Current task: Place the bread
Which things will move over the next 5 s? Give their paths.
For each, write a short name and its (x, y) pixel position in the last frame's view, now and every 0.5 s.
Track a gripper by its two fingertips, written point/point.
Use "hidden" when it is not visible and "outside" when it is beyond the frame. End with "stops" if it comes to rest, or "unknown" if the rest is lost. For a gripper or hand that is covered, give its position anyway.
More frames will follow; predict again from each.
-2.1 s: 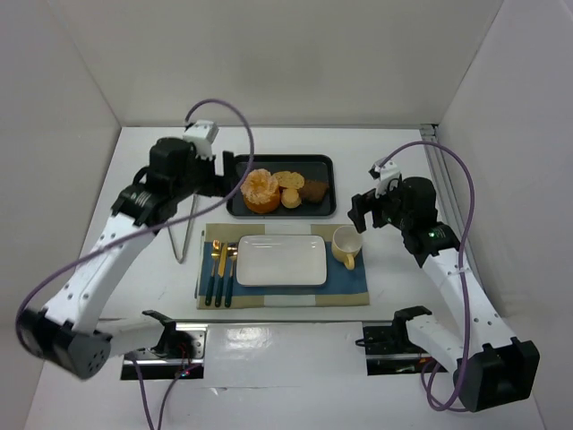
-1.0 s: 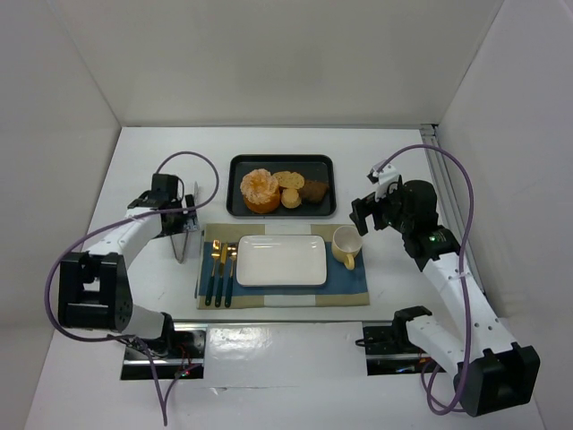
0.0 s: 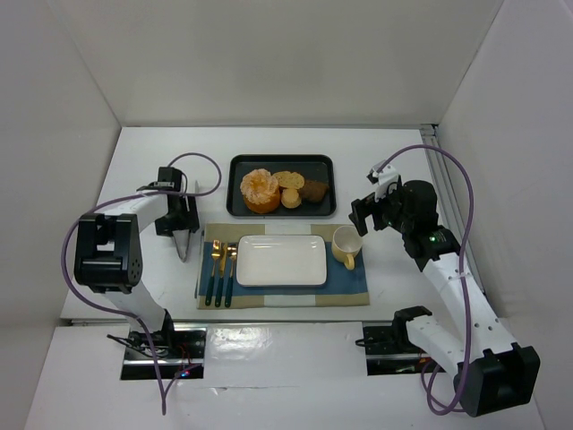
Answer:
metal tongs: (183, 221) (183, 219) (229, 186) (269, 205) (274, 201) (277, 195) (280, 195) (283, 196) stops
left gripper: (194, 231)/(162, 235) (188, 230)/(174, 230) (231, 202)/(219, 202) (263, 216)/(260, 202) (269, 211)/(265, 197) (273, 206)/(268, 192) (277, 207)/(272, 192) (279, 206)/(274, 191) stops

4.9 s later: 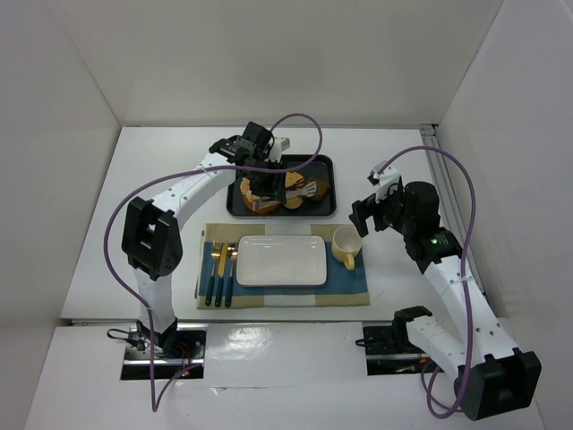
metal tongs: (285, 193) (284, 194) (285, 191) (283, 190) (274, 196) (255, 233) (249, 263) (241, 253) (212, 213) (187, 207) (165, 204)
dark brown bread: (315, 188) (315, 188) (316, 186) (317, 186) (311, 189) (300, 220) (293, 254) (287, 255) stops
left gripper: (279, 202)/(276, 192) (279, 202)/(275, 192) (279, 199)/(276, 190) (278, 198)/(274, 188) (267, 205)/(263, 195) (247, 244)/(243, 232) (241, 273)/(238, 258) (236, 268)/(228, 250) (211, 234)/(189, 227) (193, 224)/(170, 224) (177, 217)/(152, 223)

